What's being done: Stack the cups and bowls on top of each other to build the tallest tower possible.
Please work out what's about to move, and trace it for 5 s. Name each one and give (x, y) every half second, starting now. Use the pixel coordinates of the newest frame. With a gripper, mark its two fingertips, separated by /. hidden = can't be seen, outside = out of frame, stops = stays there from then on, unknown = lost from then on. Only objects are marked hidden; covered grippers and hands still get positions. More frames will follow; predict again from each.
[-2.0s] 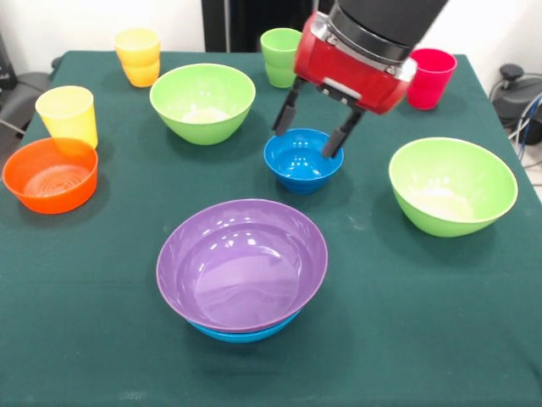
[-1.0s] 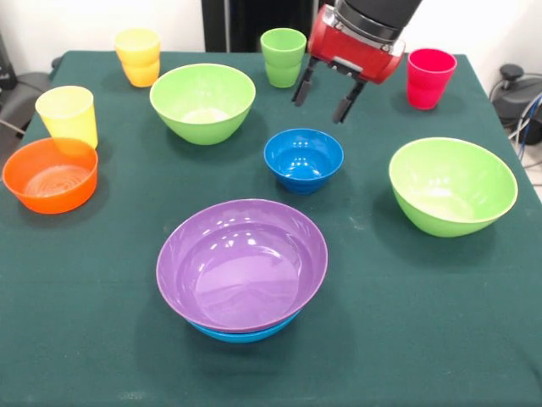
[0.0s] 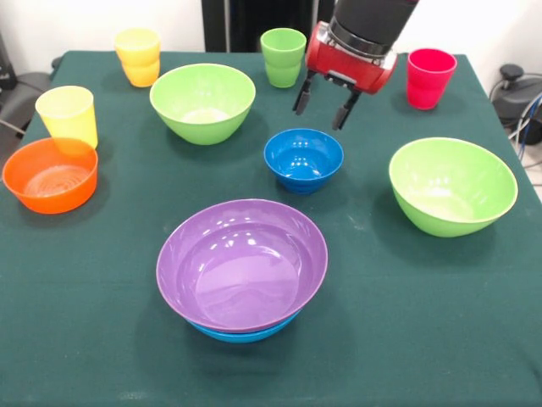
gripper: (335, 127)/(306, 115) (333, 140)/(305, 129) (333, 148)/(306, 137) (338, 148)/(310, 137) (349, 151)/(320, 140) (361, 168)/(331, 157) (362, 200)/(331, 188) (353, 214)/(323, 203) (348, 205)/(318, 194) (352, 182)/(319, 169) (341, 183)/(309, 170)

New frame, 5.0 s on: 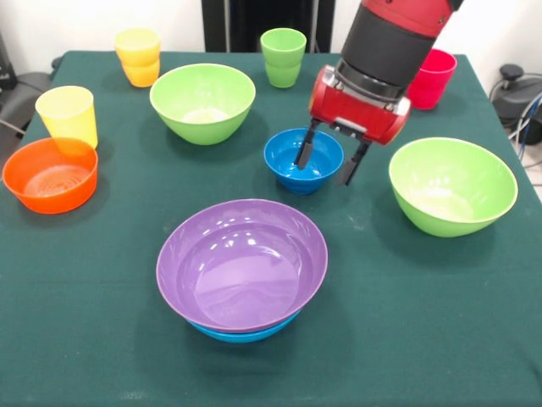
small blue bowl: (303, 160) (303, 160) (303, 160) (303, 160) (303, 160) (306, 161) (307, 161) (305, 161) (293, 158) (285, 155) (275, 141)
gripper: (340, 183)/(308, 170) (321, 179)/(292, 167) (315, 171)/(287, 158) (314, 170)/(287, 158) (328, 162)/(301, 150) (351, 153)/(323, 143) (350, 162)/(324, 152) (335, 170)/(309, 160) (314, 169)/(313, 169) (313, 169)/(313, 169) (305, 155)/(305, 155)

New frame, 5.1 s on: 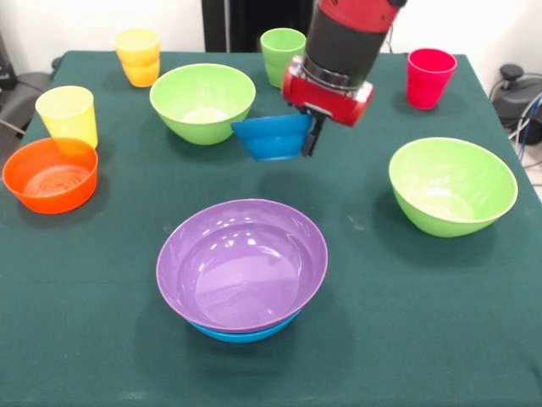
small blue bowl: (273, 137) (235, 113) (175, 122) (190, 149) (235, 156) (269, 159) (258, 173) (230, 186) (196, 215) (210, 232) (227, 249)
gripper: (302, 152)/(302, 152) (277, 132)/(277, 132) (217, 149)/(217, 149) (240, 178)/(240, 178) (311, 175)/(311, 175) (325, 180)/(325, 180) (315, 194)/(315, 194) (287, 207)/(287, 207) (247, 240)/(247, 240) (251, 261)/(251, 261) (276, 270)/(276, 270)

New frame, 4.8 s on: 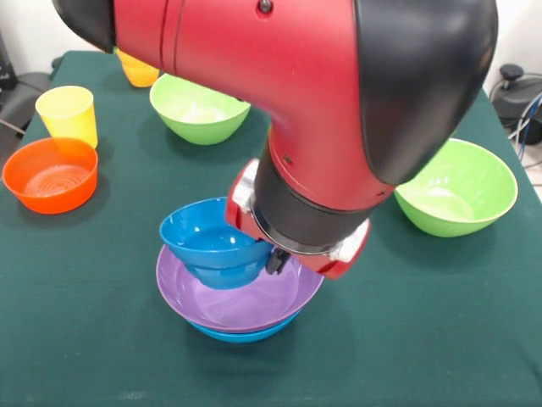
small blue bowl: (218, 242) (238, 258) (236, 281) (229, 286) (228, 281) (235, 272) (232, 264) (214, 252) (200, 217) (197, 204) (208, 202)
gripper: (267, 267)/(267, 267) (285, 280)/(285, 280) (282, 303)/(282, 303) (272, 308)/(272, 308) (272, 303)/(272, 303) (281, 294)/(281, 294) (279, 288)/(279, 288) (255, 276)/(255, 276) (238, 238)/(238, 238) (237, 229)/(237, 229) (247, 226)/(247, 226)

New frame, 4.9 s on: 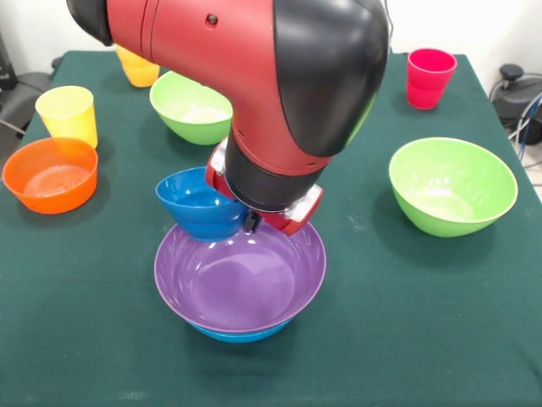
small blue bowl: (203, 203) (226, 196) (237, 204) (243, 214) (247, 219) (241, 224) (234, 225) (228, 226) (212, 231) (205, 234) (210, 235)
gripper: (244, 227)/(244, 227) (267, 219)/(267, 219) (278, 223)/(278, 223) (284, 236)/(284, 236) (286, 237)/(286, 237) (281, 245)/(281, 245) (273, 245)/(273, 245) (268, 247)/(268, 247) (250, 254)/(250, 254) (245, 255)/(245, 255) (250, 255)/(250, 255)

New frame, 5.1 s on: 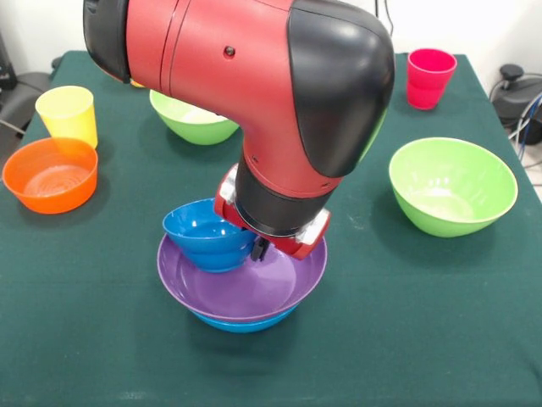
small blue bowl: (211, 235) (217, 237) (220, 238) (224, 240) (231, 242) (236, 248) (237, 248) (239, 249) stops
gripper: (253, 256)/(253, 256) (259, 257)/(259, 257) (262, 258)/(262, 258) (267, 259)/(267, 259) (280, 264)/(266, 257) (289, 269)/(257, 252) (294, 282)/(260, 265) (301, 285)/(265, 268) (311, 282)/(273, 265) (345, 263)/(304, 246) (416, 230)/(370, 214)

